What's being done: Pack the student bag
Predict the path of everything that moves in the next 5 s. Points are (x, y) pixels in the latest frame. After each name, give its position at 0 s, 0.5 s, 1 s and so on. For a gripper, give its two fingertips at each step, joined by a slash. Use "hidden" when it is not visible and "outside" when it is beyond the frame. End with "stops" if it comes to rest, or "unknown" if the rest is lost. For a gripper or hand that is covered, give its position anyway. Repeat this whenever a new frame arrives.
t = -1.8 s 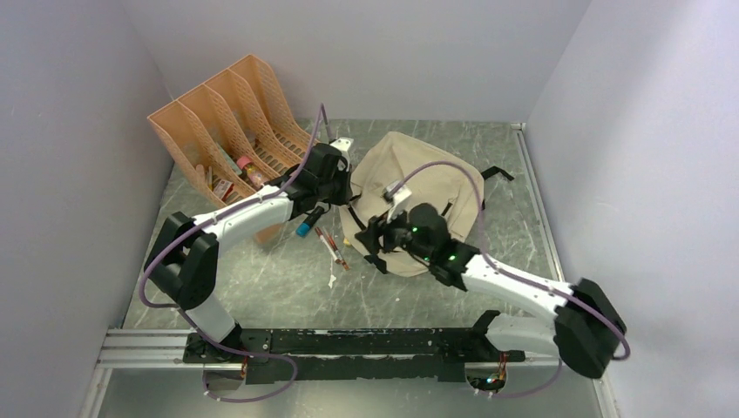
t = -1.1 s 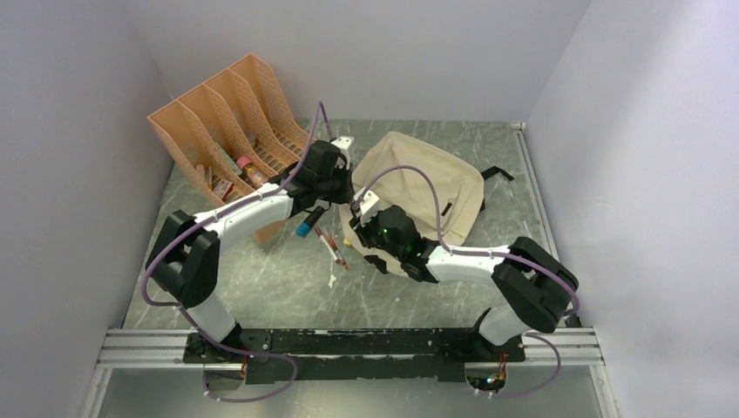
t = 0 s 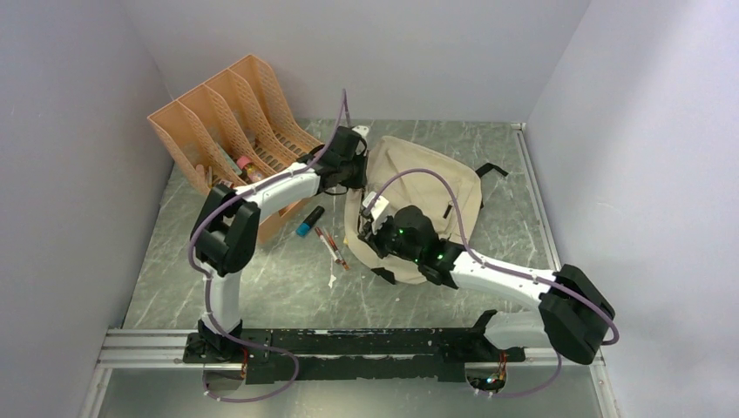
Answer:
robot's left gripper: (366, 182)/(366, 182) (370, 184)/(370, 184) (374, 184)/(375, 184) (347, 150)/(367, 152) (318, 173)/(339, 173) (375, 175)/(397, 183) (424, 186)/(444, 197) (431, 195)/(450, 206) (429, 201)/(448, 211) (436, 205)/(455, 216) (435, 208)/(453, 220)
robot's right gripper: (359, 235)/(359, 235) (367, 237)/(367, 237) (369, 242)/(370, 242) (370, 243)/(370, 243) (368, 229)/(380, 224) (453, 198)/(467, 207) (479, 221)/(491, 240) (473, 219)/(484, 237) (462, 226)/(466, 233) (461, 225)/(461, 226) (459, 221)/(459, 221)

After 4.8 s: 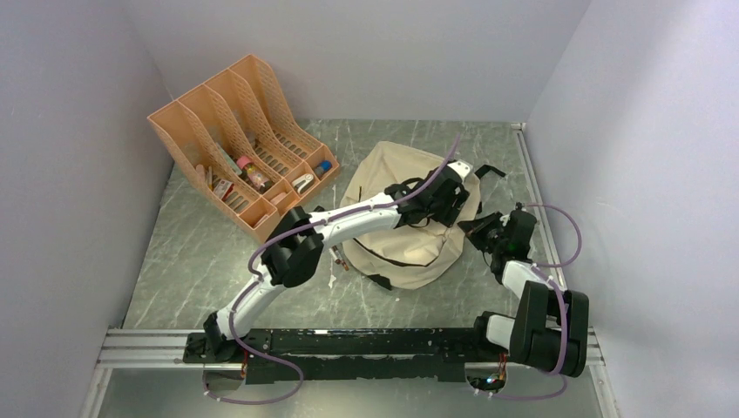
robot's left gripper: (438, 205)/(456, 217) (436, 207)/(454, 218) (442, 209)/(452, 215) (446, 212)/(446, 213) (422, 201)/(422, 201) (399, 189)/(399, 189) (388, 161)/(389, 161) (417, 194)/(430, 198) (413, 197)/(428, 198) (417, 201)/(431, 201) (422, 205)/(432, 205)
robot's right gripper: (460, 223)/(460, 224) (458, 219)/(458, 219) (457, 218)/(457, 219) (456, 218)/(457, 219) (458, 222)/(458, 222) (458, 224)/(459, 224) (460, 228)/(461, 229) (465, 219)/(473, 230) stops

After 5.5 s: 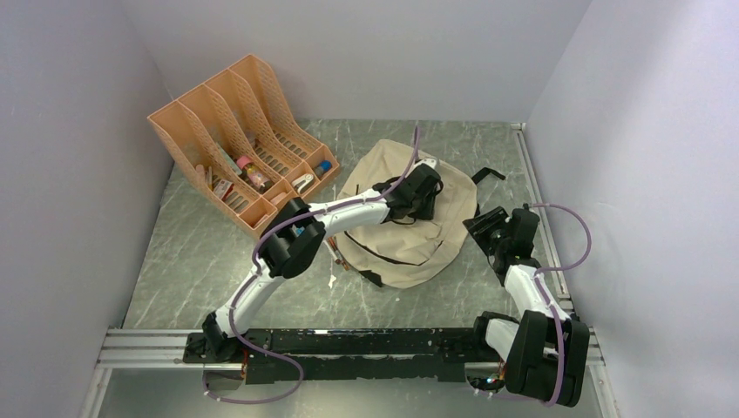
robot's left gripper: (426, 213)/(433, 214) (428, 211)/(428, 211) (426, 199)/(426, 199) (425, 197)/(425, 197) (425, 197)/(425, 197) (423, 196)/(423, 196) (399, 182)/(399, 182) (363, 165)/(363, 165) (338, 162)/(354, 164) (330, 166)/(346, 167) (332, 177)/(347, 179)
robot's right gripper: (466, 222)/(474, 233) (467, 221)/(477, 235) (469, 203)/(480, 219) (445, 208)/(452, 226) (434, 211)/(439, 224) (436, 219)/(436, 219) (438, 218)/(438, 219) (439, 219)/(439, 219) (442, 212)/(447, 219) (431, 185)/(445, 193) (408, 194)/(416, 195)

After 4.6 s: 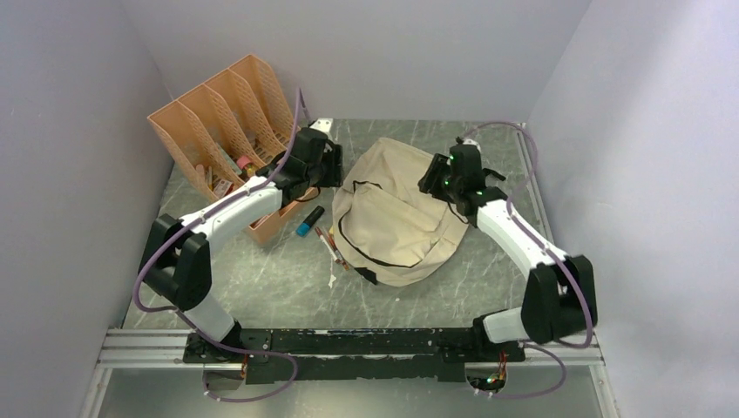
robot's left gripper: (327, 173)/(343, 175) (335, 177)/(349, 179) (364, 187)/(377, 189) (382, 218)/(389, 219) (379, 225)/(387, 226) (381, 207)/(387, 208) (387, 214)/(390, 215) (383, 222)/(384, 222) stops
robot's right gripper: (421, 183)/(436, 188) (400, 202)/(405, 202) (392, 222)/(394, 222) (393, 226)/(396, 226) (396, 220)/(401, 220) (394, 225)/(398, 225) (391, 226)/(396, 226) (398, 209)/(417, 206) (387, 213)/(403, 201) (387, 207)/(396, 198) (391, 189)/(396, 185)

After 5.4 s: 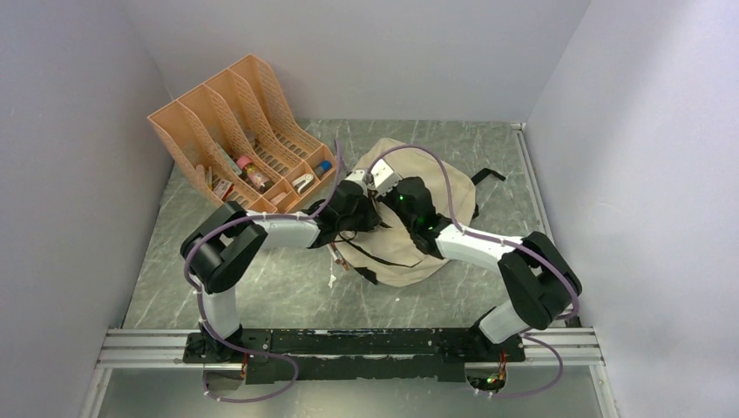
beige backpack: (403, 211) (404, 210) (409, 208) (420, 204) stops
yellow and pink highlighter: hidden hidden (341, 218) (341, 218) (341, 218) (341, 218) (340, 218) (334, 201) (371, 189) (415, 208) (429, 205)
robot's left gripper: (381, 220)/(381, 220) (389, 205)/(389, 205) (381, 186)/(387, 186) (319, 192)/(336, 191) (324, 202)/(342, 204) (333, 210)/(350, 213) (337, 216)/(345, 218) (334, 202)/(339, 203) (367, 181)/(372, 181) (418, 209)/(422, 209) (430, 201)/(434, 201)
robot's right gripper: (394, 182)/(395, 182) (411, 168)/(412, 168) (426, 163)/(426, 162) (444, 158)/(445, 158) (438, 168)/(439, 168) (437, 169)/(438, 169) (437, 170)/(437, 170) (438, 168)/(439, 168) (437, 169)/(437, 169) stops

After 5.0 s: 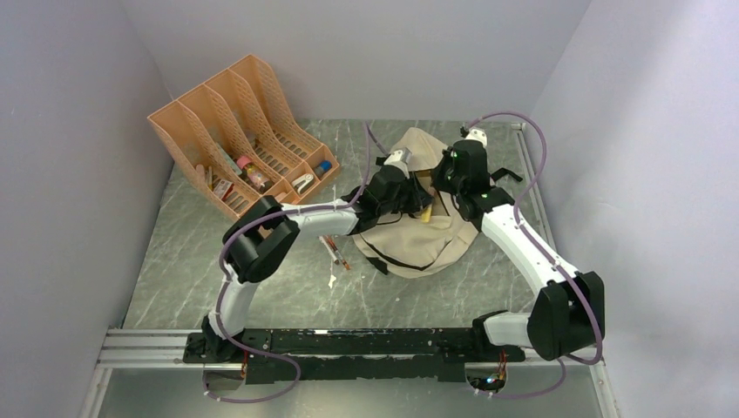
black marker with blue cap: hidden hidden hidden hidden hidden (309, 221) (309, 221) (309, 221) (309, 221) (308, 214) (341, 195)
robot's left gripper: (430, 201)/(434, 200) (439, 182)/(444, 181) (428, 187)/(444, 183) (405, 195)/(418, 193) (320, 206)/(337, 203) (294, 233)/(314, 230) (299, 215)/(319, 216) (302, 215)/(321, 217) (307, 216)/(315, 217) (302, 207)/(310, 207) (354, 193)/(362, 193)

